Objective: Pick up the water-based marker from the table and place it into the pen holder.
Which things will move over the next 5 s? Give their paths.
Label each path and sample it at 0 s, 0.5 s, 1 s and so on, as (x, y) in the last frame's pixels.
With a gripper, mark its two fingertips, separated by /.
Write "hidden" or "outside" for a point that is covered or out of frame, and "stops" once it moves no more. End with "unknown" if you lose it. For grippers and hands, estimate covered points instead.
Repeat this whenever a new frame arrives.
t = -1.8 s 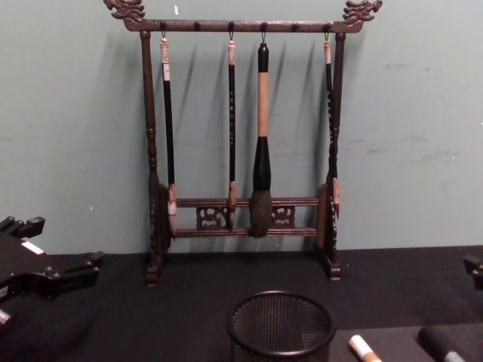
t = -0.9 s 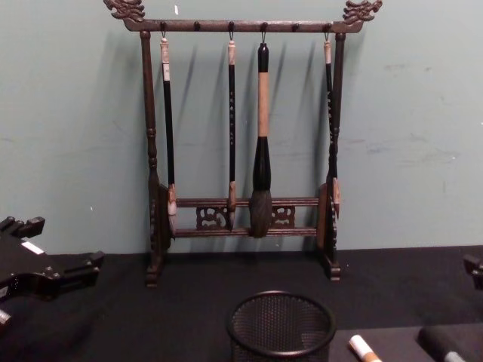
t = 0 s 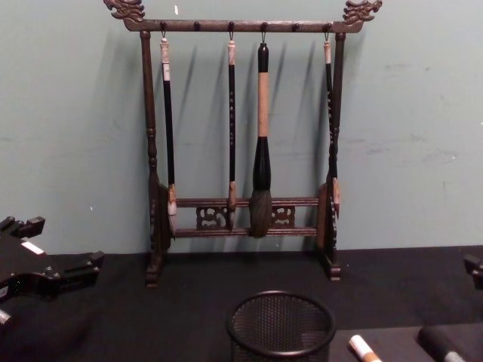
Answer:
robot's right gripper: (472, 262)/outside (472, 262)/outside (472, 262)/outside (454, 262)/outside (409, 279)/(461, 254) (364, 309)/(414, 282) (351, 340)/(401, 310) (347, 358)/(396, 326) outside/(395, 337) outside/(394, 343) outside/(393, 347)

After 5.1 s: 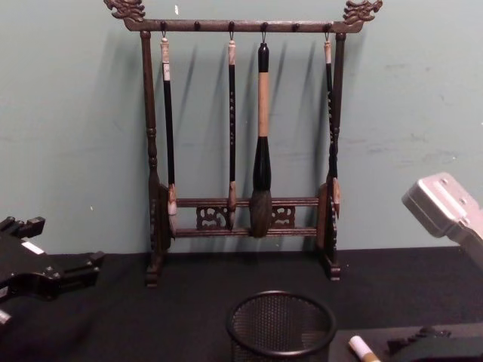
white marker with gold band: (365, 351) (365, 351) (365, 351) (377, 341) (389, 327) (365, 251) (311, 219) (278, 242) (268, 264) (265, 272) (261, 315)
robot's right gripper: outside/(393, 347) outside/(392, 347) outside/(381, 353) outside/(375, 358) (359, 302)/(369, 297) (342, 205)/(352, 201) (285, 181)/(295, 178) (250, 205)/(260, 202) (238, 227)/(249, 223) (235, 235)/(246, 231) (225, 235)/(251, 226)

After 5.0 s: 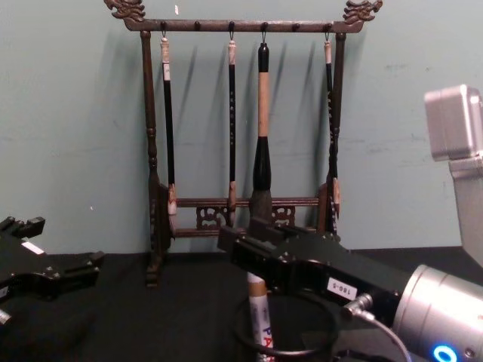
white marker with gold band: (261, 315) (272, 313) (281, 307) (285, 305) stops
robot's right gripper: (225, 235)/(251, 226) (213, 240)/(262, 223) (237, 199)/(291, 184) (348, 199)/(403, 186) (384, 281)/(441, 265) (404, 338)/(461, 320) (423, 355)/(480, 335) (417, 358)/(473, 338) (415, 360)/(470, 340) outside/(466, 343) outside/(467, 342)

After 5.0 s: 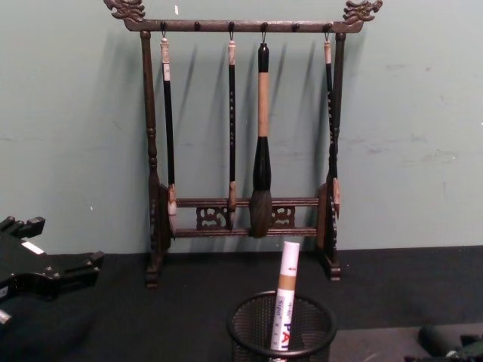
white marker with gold band: (285, 305) (285, 305) (285, 305) (285, 305) (285, 305) (285, 305) (285, 305) (284, 306) (281, 308) (299, 313) (306, 314)
black and silver marker: (445, 351) (441, 351) (436, 349) (432, 323) (364, 230) (303, 222) (280, 246) (266, 263) (263, 271) (275, 317) (285, 320)
robot's right gripper: outside/(467, 342) (421, 360)/(456, 346) (434, 356)/(447, 350) (404, 300)/(417, 296) (338, 202)/(351, 198) (279, 191)/(293, 186) (252, 215)/(265, 209) (238, 235)/(251, 229) (237, 239)/(251, 233) (222, 243)/(261, 225) (214, 246)/(269, 221)

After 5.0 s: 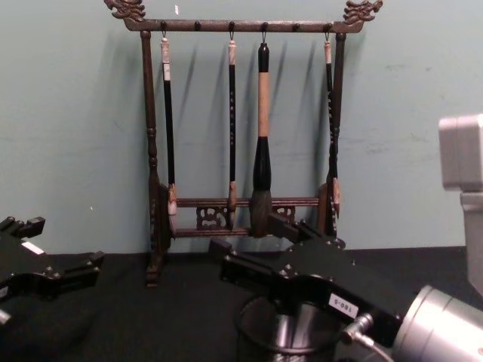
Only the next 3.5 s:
white marker with gold band: (306, 314) (296, 314) (290, 314) stops
black and silver marker: (285, 320) (276, 320) (270, 321) stops
robot's right gripper: (214, 246)/(269, 221) (208, 202)/(266, 178) (286, 150)/(344, 131) (397, 229)/(455, 211) (405, 273)/(462, 253) (405, 271)/(462, 251) stops

